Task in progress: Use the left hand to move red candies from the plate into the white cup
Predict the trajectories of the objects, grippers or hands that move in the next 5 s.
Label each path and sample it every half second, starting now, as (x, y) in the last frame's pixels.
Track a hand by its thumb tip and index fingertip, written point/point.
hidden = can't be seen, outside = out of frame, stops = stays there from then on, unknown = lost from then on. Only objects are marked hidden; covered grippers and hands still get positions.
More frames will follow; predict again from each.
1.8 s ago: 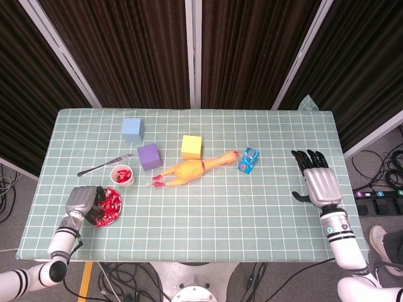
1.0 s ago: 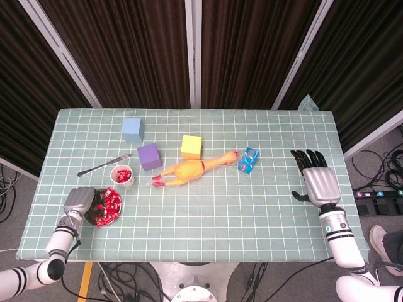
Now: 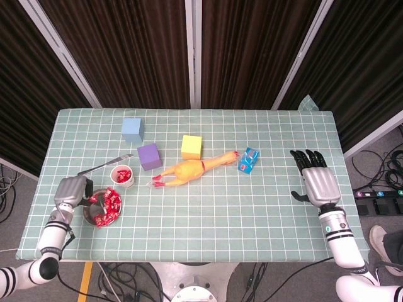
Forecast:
red wrapped candy: (94, 198) (111, 182) (121, 177) stops
left robot hand: (91, 203)/(90, 195) (110, 187)/(108, 178) (120, 182)/(118, 173) (120, 178)/(119, 167) (109, 179)/(107, 168) (105, 209)/(105, 195) (110, 215)/(109, 198) (109, 208)/(105, 191) (111, 209)/(109, 192) (110, 209)/(107, 192) (110, 208)/(105, 194)

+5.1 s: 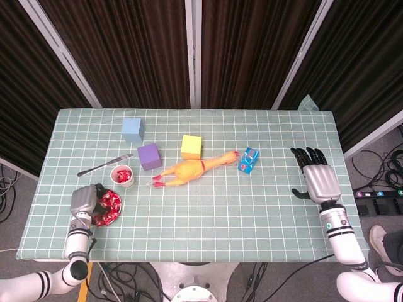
red wrapped candy: (107, 197) (105, 202) (105, 202) (102, 199) (100, 192) (113, 180) (124, 172) (124, 170) (122, 170) (121, 171) (120, 172)
left robot hand: (110, 208)/(105, 194) (109, 208)/(105, 198) (108, 208)/(105, 198) (104, 205)/(100, 196) (102, 197)/(97, 189) (115, 185)/(110, 178) (126, 177)/(120, 170) (125, 175)/(121, 168) (123, 174)/(120, 167) (120, 175)/(117, 167) (107, 181)/(103, 172)

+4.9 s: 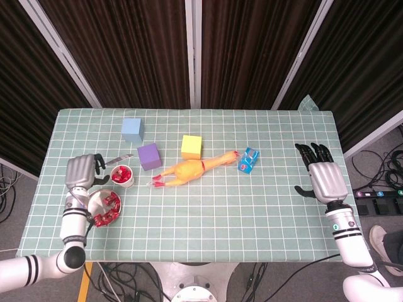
red wrapped candy: (110, 198) (110, 198) (110, 198) (110, 198) (109, 197) (106, 196) (103, 198) (104, 199) (98, 175) (119, 176) (120, 174)
left robot hand: (108, 176)/(105, 168) (101, 199)/(97, 190) (104, 206)/(101, 194) (109, 202)/(106, 188) (110, 204)/(108, 192) (106, 202)/(104, 192) (103, 203)/(100, 194) (106, 203)/(101, 196) (98, 179)/(96, 172) (122, 179)/(118, 172) (123, 177)/(120, 169)

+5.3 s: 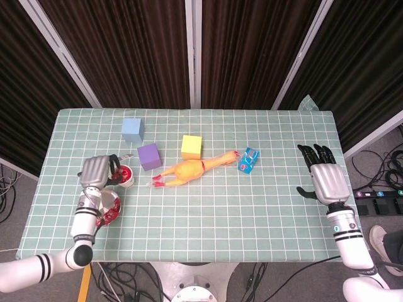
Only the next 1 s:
left robot hand: (121, 177)/(119, 167) (112, 170)/(109, 154) (77, 198)/(77, 167)
right robot hand: (297, 187)/(298, 145) (302, 188)/(303, 146) (317, 199)/(320, 158)

